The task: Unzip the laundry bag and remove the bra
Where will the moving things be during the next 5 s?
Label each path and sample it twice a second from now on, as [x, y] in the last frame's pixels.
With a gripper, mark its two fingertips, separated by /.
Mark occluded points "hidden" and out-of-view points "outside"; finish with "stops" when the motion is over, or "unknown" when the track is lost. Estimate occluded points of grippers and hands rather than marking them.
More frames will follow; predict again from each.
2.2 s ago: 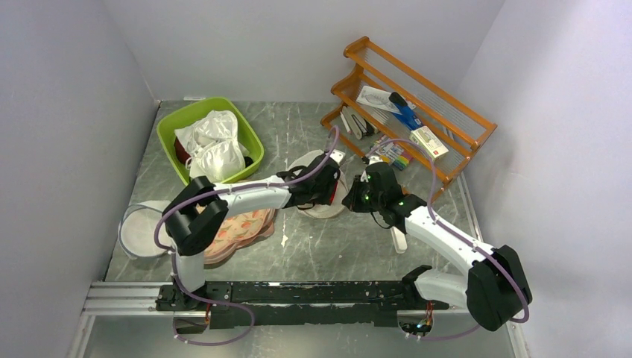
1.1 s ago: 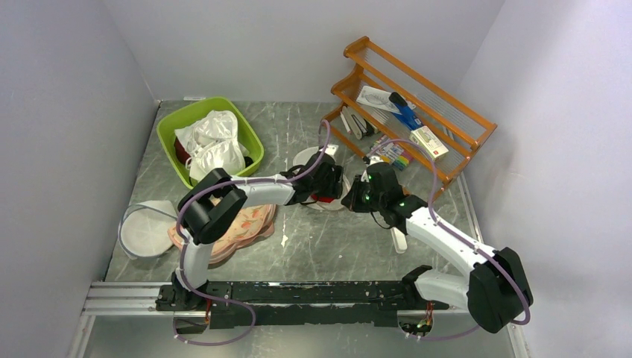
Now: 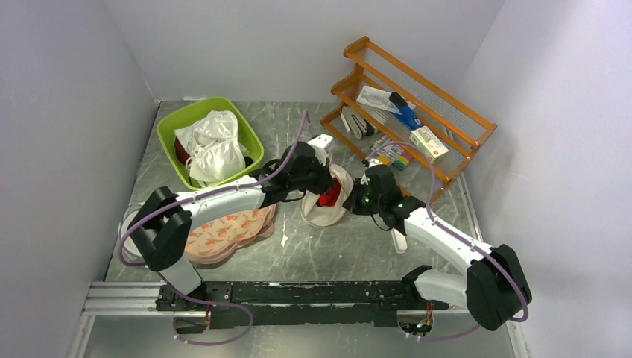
red bra: [329, 193] [329, 187] [327, 174] [300, 153] [243, 151] [213, 155] [207, 142] [210, 135] [207, 136] stops
robot's left gripper: [334, 184]/[334, 184] [333, 198]/[333, 198] [327, 176]/[327, 176] [306, 147]/[306, 147] [234, 127]/[234, 127] [207, 142]/[207, 142] [204, 135]/[204, 135] [200, 132]/[207, 126] [182, 109]/[197, 96] [223, 130]/[241, 120] [285, 170]/[300, 168]

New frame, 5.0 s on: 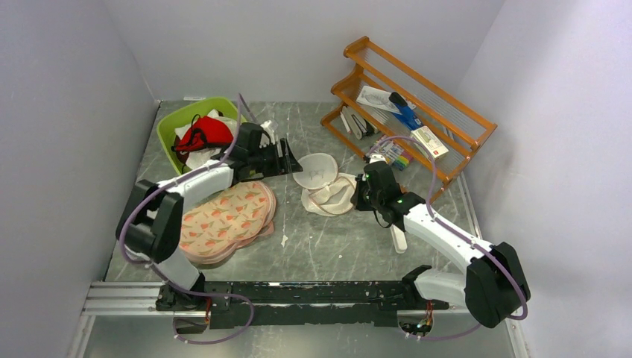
white round mesh laundry bag: [324, 185] [324, 185] [326, 185] [326, 175] [328, 174] [332, 185] [334, 192] [333, 198] [333, 203] stops
robot's left gripper: [286, 172]/[301, 169] [291, 180]/[303, 176] [300, 173]/[300, 173] [297, 142]/[297, 142] [305, 142]/[305, 142] [315, 167]/[315, 167] [325, 184]/[325, 184] [330, 206]/[330, 206] [335, 228]/[336, 230] [327, 202]/[336, 224] [275, 137]/[294, 149]
robot's right gripper: [352, 199]/[353, 199] [352, 199]/[352, 199] [352, 199]/[353, 199] [355, 195]/[355, 195] [360, 184]/[360, 184] [359, 185]/[360, 185] [356, 187]/[359, 187] [368, 172]/[379, 172] [376, 164]/[387, 165] [377, 164]/[389, 165] [368, 165]/[387, 166]

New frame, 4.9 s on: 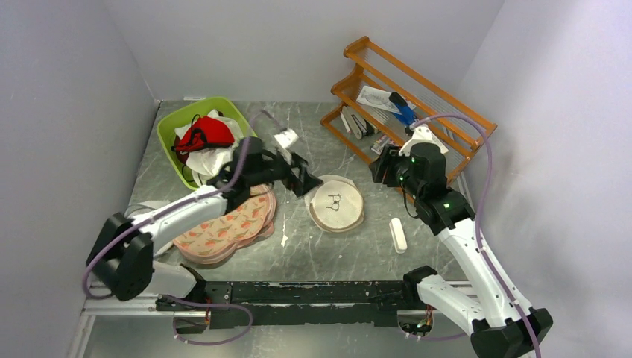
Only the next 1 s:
robot's left gripper: [308, 163]/[321, 181] [189, 113]/[214, 111] [186, 99]/[216, 110]
robot's right gripper: [371, 164]/[387, 165] [360, 164]/[389, 164] [375, 149]/[406, 148]

